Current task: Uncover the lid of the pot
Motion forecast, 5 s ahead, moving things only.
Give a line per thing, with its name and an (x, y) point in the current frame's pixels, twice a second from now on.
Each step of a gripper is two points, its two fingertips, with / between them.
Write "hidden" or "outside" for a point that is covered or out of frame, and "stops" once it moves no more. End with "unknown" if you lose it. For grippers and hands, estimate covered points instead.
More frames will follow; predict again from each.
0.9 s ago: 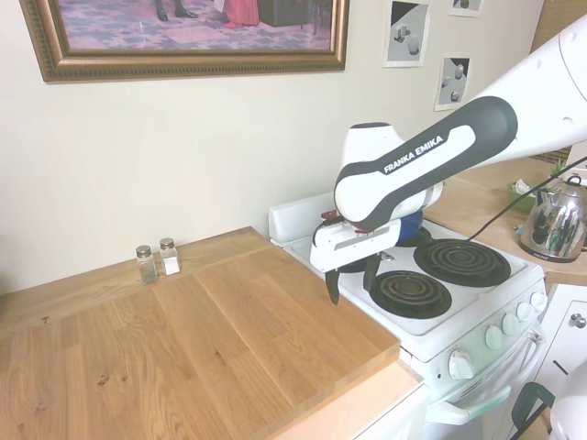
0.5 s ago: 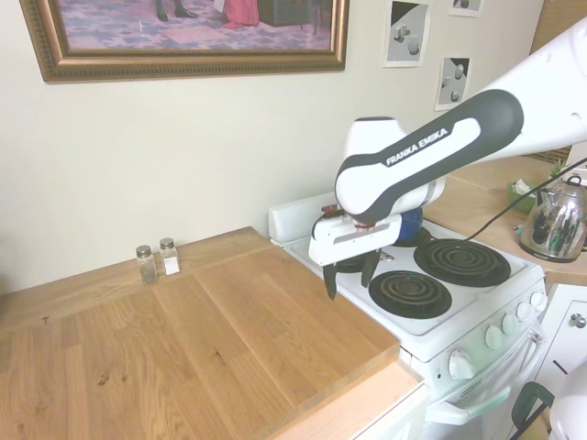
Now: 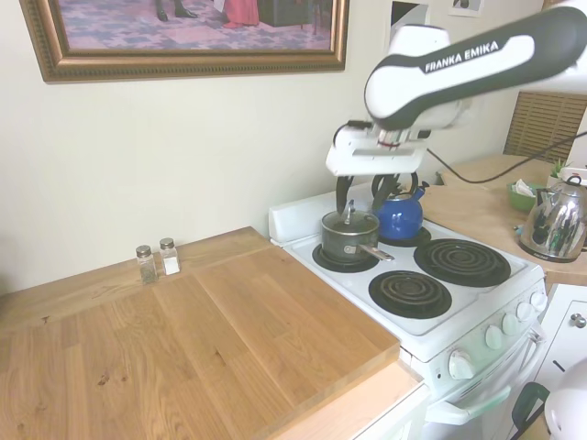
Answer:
glass pot lid: (349, 220) (349, 220) (349, 220) (349, 220) (349, 220) (346, 217) (340, 212) (335, 208) (302, 275) (291, 311) (285, 311)
robot gripper: (340, 214)/(374, 211) (338, 209)/(372, 209) (336, 205)/(369, 208) (338, 205)/(364, 208) (344, 209)/(358, 210) (343, 206)/(352, 207) (338, 200)/(345, 200) (333, 193)/(338, 193) (298, 262)/(305, 260) (289, 296)/(296, 294) (283, 296)/(290, 294)

